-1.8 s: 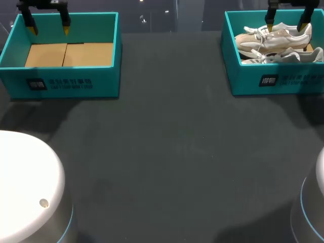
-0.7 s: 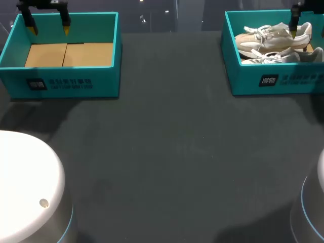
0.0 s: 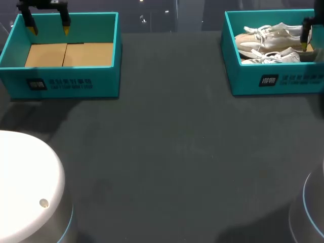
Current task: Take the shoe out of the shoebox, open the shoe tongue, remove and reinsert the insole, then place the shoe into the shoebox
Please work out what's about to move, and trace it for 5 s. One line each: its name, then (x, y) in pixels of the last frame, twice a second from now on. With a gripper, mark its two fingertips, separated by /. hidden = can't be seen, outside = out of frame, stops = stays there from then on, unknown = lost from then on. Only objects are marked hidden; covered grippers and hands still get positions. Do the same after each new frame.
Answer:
white sneaker: (281, 63) (281, 63) (281, 63) (281, 61) (281, 55) (281, 43) (279, 30) (267, 33) (248, 46) (219, 79) (207, 99)
robot's right gripper: (305, 50)/outside (306, 58)/outside (306, 64)/outside (312, 67)/outside (317, 65)/(320, 65) (321, 52)/(323, 53) (323, 34)/outside (323, 22)/outside (300, 42)/(304, 42) (269, 76)/(273, 75) (265, 84)/(269, 83)

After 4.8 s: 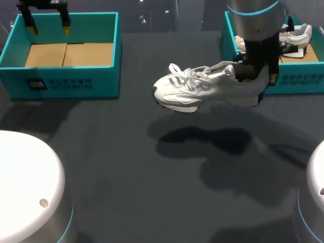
white sneaker: (212, 87) (201, 117) (191, 138) (185, 149) (182, 151) (179, 153) stops
robot's right gripper: (265, 80)/(269, 80) (255, 108)/(259, 108) (243, 130)/(246, 130) (234, 142)/(237, 142) (228, 147)/(231, 147) (221, 149)/(233, 148) (210, 141)/(239, 136) (222, 138)/(248, 127) (237, 137)/(253, 122) (250, 141)/(250, 126) (253, 149)/(250, 131)

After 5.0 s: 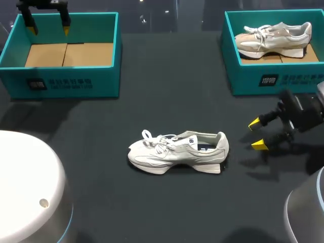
robot's left gripper: (39, 34)/(66, 34) (39, 34)/(66, 34) (39, 34)/(66, 34) (39, 34)/(66, 34) (39, 34)/(66, 34) (39, 34)/(66, 34) (39, 34)/(66, 34) (39, 34)/(66, 34) (39, 34)/(66, 34) (39, 34)/(66, 34) (53, 39)/(81, 35)
robot's right gripper: (253, 149)/(250, 131) (255, 159)/(252, 137) (252, 166)/(251, 144) (246, 167)/(246, 144) (234, 168)/(234, 145) (222, 170)/(223, 147) (212, 169)/(212, 146) (205, 167)/(205, 147) (204, 166)/(203, 146) stops

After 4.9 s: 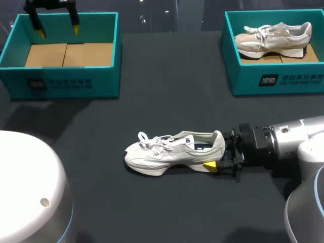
robot's left gripper: (48, 37)/(75, 34) (77, 54)/(107, 52) (89, 74)/(120, 70) (90, 71)/(121, 68) (95, 71)/(126, 68) (127, 95)/(159, 94) (139, 99)/(171, 99) (157, 122)/(188, 122) (170, 133)/(199, 134) (173, 137)/(200, 140) (172, 141)/(198, 146)

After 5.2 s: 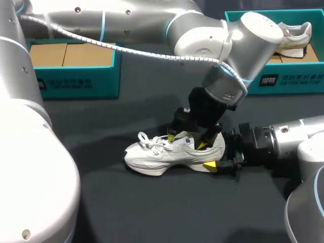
robot's left gripper: (171, 141)/(196, 147) (175, 141)/(190, 145) (183, 141)/(184, 141) (165, 137)/(167, 138) (145, 143)/(148, 143) (132, 148)/(142, 148) (127, 138)/(144, 140) (144, 116)/(159, 120) (162, 119)/(162, 119) (180, 120)/(180, 120) (183, 128)/(183, 128)

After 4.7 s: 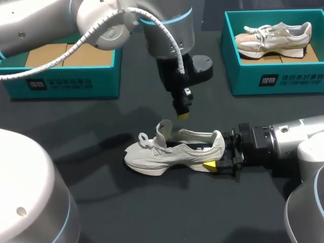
blue insole: (175, 154) (175, 154) (175, 154) (175, 154) (175, 154) (175, 154) (175, 152) (175, 149) (175, 146) (181, 142) (188, 138)
robot's left gripper: (182, 119)/(182, 120) (186, 132)/(186, 133) (187, 139)/(187, 139) (186, 149)/(186, 149) (178, 155)/(178, 158) (183, 153)/(185, 163) (183, 152)/(183, 153) (177, 151)/(177, 151) (177, 147)/(177, 147) (185, 141)/(185, 142) (193, 134)/(194, 134)

